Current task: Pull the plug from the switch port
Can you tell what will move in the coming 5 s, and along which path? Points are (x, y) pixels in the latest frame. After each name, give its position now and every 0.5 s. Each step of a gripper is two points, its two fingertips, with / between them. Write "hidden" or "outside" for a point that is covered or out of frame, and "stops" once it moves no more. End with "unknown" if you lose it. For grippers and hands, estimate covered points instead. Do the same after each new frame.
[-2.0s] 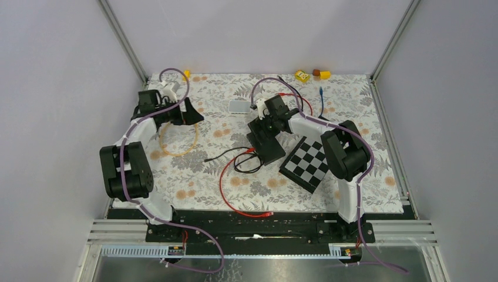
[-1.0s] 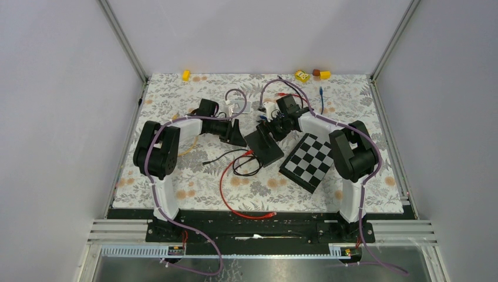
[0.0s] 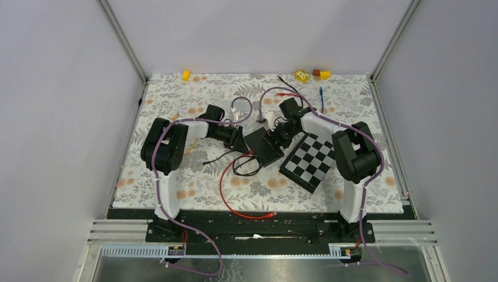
robot's right gripper: (269, 159)/(277, 146) (271, 161)/(277, 149) (271, 162)/(277, 150) (270, 162)/(277, 150) (270, 161)/(277, 150) (268, 155)/(278, 144) (260, 153)/(273, 142) (259, 152)/(273, 142) (259, 149)/(275, 139) (253, 152)/(267, 140) (253, 153)/(267, 141)

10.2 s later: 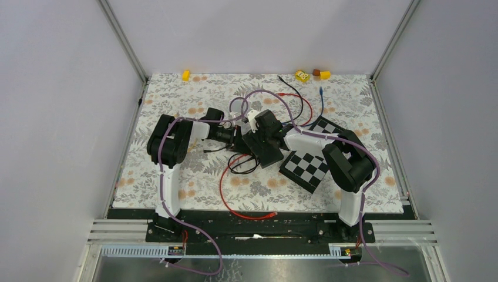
red ethernet cable: (237, 190) (238, 191) (233, 186) (217, 171) (202, 154) (186, 137) (181, 132) (179, 131) (177, 132) (179, 138) (180, 141)
robot's left gripper: (249, 152)/(250, 152) (248, 153)/(248, 152) (237, 145)/(238, 145) (221, 126)/(221, 126) (201, 110)/(201, 110) (182, 95)/(183, 95) (167, 79)/(168, 79) (164, 93)/(165, 93) (153, 101)/(154, 101) (143, 103)/(151, 101) (139, 105)/(154, 103)
robot's right gripper: (254, 150)/(268, 137) (259, 146)/(273, 134) stops

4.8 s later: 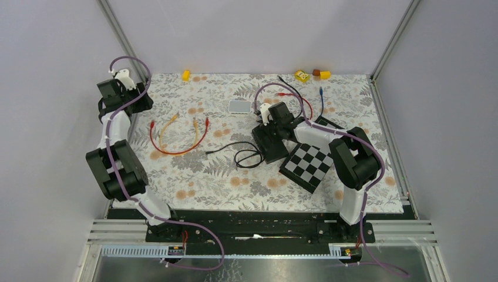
robot's left gripper: (139, 104)/(152, 101) (150, 105)/(166, 104) (206, 115)/(218, 121) (237, 135)/(243, 138) (252, 148)/(257, 151) (253, 149)/(257, 151) (253, 153)/(254, 154) (250, 156)/(250, 156) (247, 153)/(249, 155) (245, 150)/(249, 153) (246, 148)/(250, 151)
robot's right gripper: (262, 145)/(277, 133) (262, 146)/(276, 134) (262, 146)/(276, 133) (266, 147)/(280, 135) (271, 152)/(282, 139) (276, 160)/(285, 145) stops

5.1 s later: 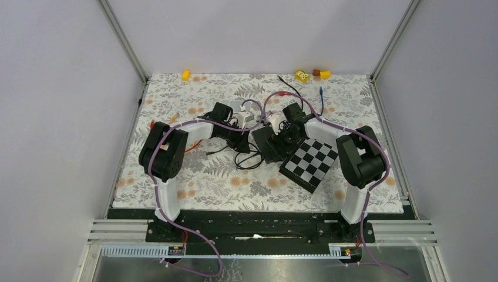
black looped cable: (242, 156) (242, 155) (241, 154) (241, 154) (239, 154) (233, 154) (226, 153) stops
robot's left gripper: (246, 148)/(250, 152) (248, 148)/(251, 152) (246, 146)/(248, 148) (244, 147)/(244, 147) (236, 151)/(236, 151) (221, 153)/(221, 153) (201, 156)/(201, 156) (199, 153)/(205, 159) (214, 134)/(222, 142) (248, 149)/(252, 159) (247, 155)/(252, 163)

